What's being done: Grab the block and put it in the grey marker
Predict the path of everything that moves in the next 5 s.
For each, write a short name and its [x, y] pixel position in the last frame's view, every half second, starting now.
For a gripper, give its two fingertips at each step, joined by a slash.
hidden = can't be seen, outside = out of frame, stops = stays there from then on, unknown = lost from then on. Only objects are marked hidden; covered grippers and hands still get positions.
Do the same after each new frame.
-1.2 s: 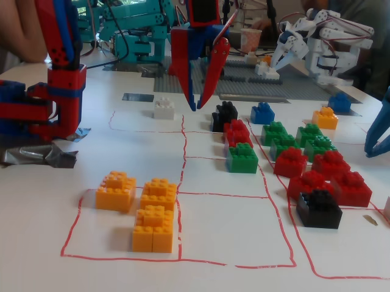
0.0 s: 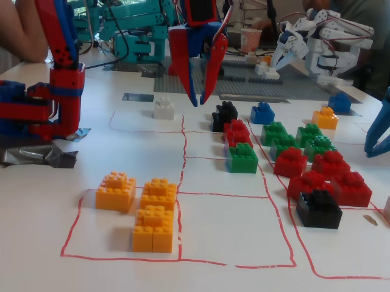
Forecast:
black toy block: [222, 120] [222, 120] [222, 120] [222, 120] [222, 120] [219, 120] [211, 92] [188, 60] [147, 48] [142, 64] [137, 80]
left gripper: [196, 106]/[202, 104] [198, 108]/[225, 106] [200, 113]/[240, 111] [203, 121]/[240, 120] [207, 127]/[238, 124] [207, 127]/[234, 125] [200, 99]/[224, 96] [180, 66]/[199, 62] [143, 55]/[154, 51] [139, 71]/[150, 67] [135, 86]/[145, 83]

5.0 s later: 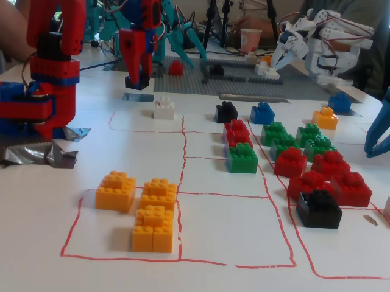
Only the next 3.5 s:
black toy block: [137, 80] [138, 90] stops
left gripper: [135, 86]/[145, 83] [136, 96]/[147, 92] [130, 98]/[149, 89] [142, 64]/[154, 59] [175, 52]/[183, 48] [209, 52]/[215, 50] [223, 75]/[228, 72] [225, 96]/[232, 94]

